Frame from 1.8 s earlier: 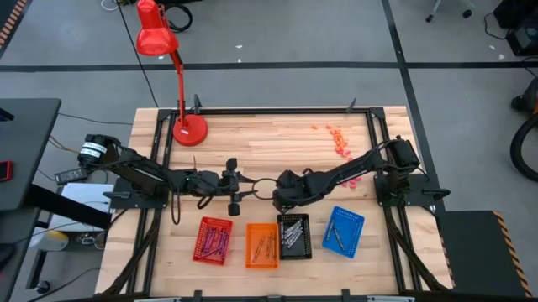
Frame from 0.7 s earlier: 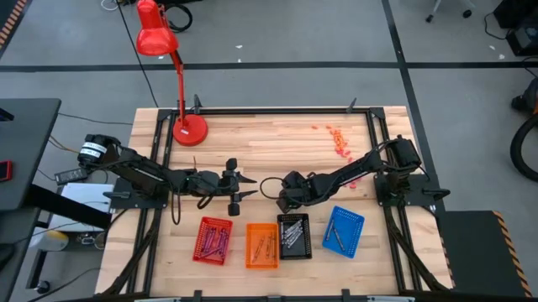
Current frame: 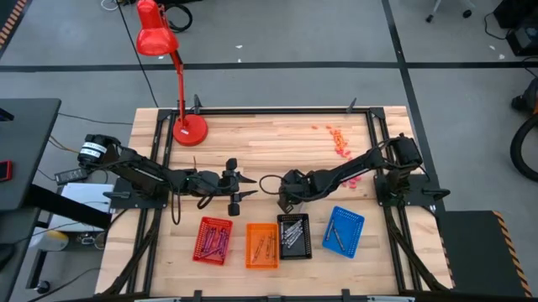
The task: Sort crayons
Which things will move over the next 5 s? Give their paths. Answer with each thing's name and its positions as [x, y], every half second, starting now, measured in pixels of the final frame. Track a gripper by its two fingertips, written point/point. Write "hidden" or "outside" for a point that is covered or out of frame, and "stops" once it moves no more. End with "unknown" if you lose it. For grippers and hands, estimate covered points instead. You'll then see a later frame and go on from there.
orange crayon: hidden hidden [270, 212] hidden hidden hidden hidden [266, 247] stops
robot's right gripper: [291, 195]/[291, 194] [287, 193]/[288, 192] [271, 209]/[271, 209] [273, 225]/[274, 224] [266, 241]/[266, 240] [261, 248]/[261, 247] [262, 250]/[265, 247] [269, 229]/[272, 226] [275, 204]/[278, 201] [285, 194]/[287, 191] [284, 194]/[287, 190]

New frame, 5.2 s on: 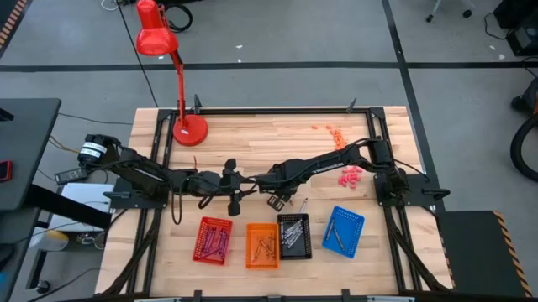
orange crayon: [288, 196] [288, 195] [288, 195] [288, 195] hidden hidden [251, 191] stops
robot's left gripper: [256, 183]/[257, 191] [256, 183]/[257, 191] [256, 183]/[257, 191] [256, 183]/[257, 191] [256, 183]/[257, 191] [259, 187]/[259, 195] [261, 191]/[260, 200] [261, 192]/[260, 197] [261, 193]/[260, 195] [259, 197]/[259, 199] [259, 197]/[259, 199]
robot's right gripper: [284, 194]/[287, 190] [283, 197]/[286, 193] [284, 195]/[285, 193] [282, 189]/[283, 188] [272, 184]/[273, 183] [253, 188]/[254, 187] [249, 192]/[250, 190] [249, 192]/[249, 190] [251, 197]/[252, 193] [267, 202]/[269, 197] [292, 198]/[294, 194]

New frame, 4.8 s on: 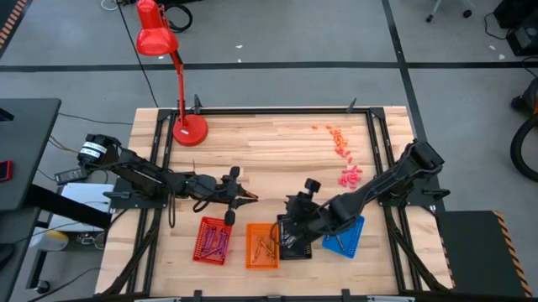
orange crayon: [249, 193] [251, 196] [256, 208] hidden hidden hidden hidden [267, 242] stops
robot's left gripper: [258, 198]/[258, 200] [259, 200]/[259, 202] [262, 212]/[262, 214] [262, 228]/[263, 229] [264, 246]/[265, 247] [260, 250]/[262, 252] [262, 248]/[266, 253] [283, 210]/[287, 216] [284, 198]/[288, 204] [276, 201]/[278, 208] [267, 202]/[269, 209]
robot's right gripper: [284, 201]/[286, 197] [299, 191]/[301, 187] [298, 189]/[299, 185] [298, 192]/[298, 187] [298, 198]/[298, 193] [297, 198]/[297, 194] [296, 197]/[296, 193] [298, 188]/[298, 183] [308, 200]/[307, 197] [308, 204]/[306, 198] [305, 206]/[303, 200]

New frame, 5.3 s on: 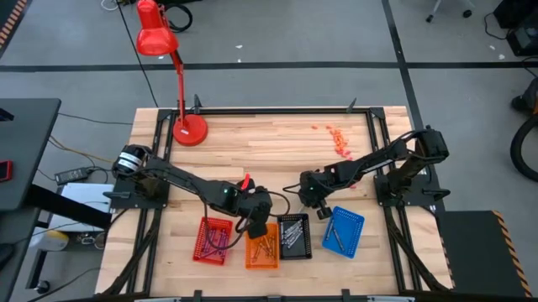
light gray crayon: [303, 206] [301, 204] [299, 202] [297, 200] [301, 222] [303, 237] stops
robot's left gripper: [264, 205]/[266, 212] [262, 206]/[264, 213] [261, 207]/[263, 214] [252, 205]/[254, 212] [254, 205]/[256, 213] [255, 204]/[257, 211] [259, 202]/[260, 210] [255, 191]/[256, 199] [241, 173]/[242, 181] [224, 166]/[225, 174] [213, 164]/[215, 171]
robot's right gripper: [307, 204]/[305, 199] [308, 200]/[308, 199] [306, 193]/[306, 192] [307, 194]/[307, 193] [304, 218]/[303, 218] [299, 227]/[298, 226] [301, 224]/[297, 219] [303, 199]/[301, 192] [319, 154]/[321, 147] [334, 143]/[336, 136] [339, 143]/[341, 137]

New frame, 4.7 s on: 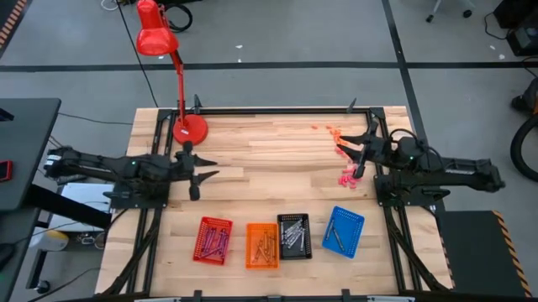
robot's left gripper: [219, 164]/[220, 171] [214, 166]/[215, 173] [210, 166]/[211, 173] [209, 173]/[209, 181] [211, 179]/[210, 187] [211, 174]/[210, 182] stops

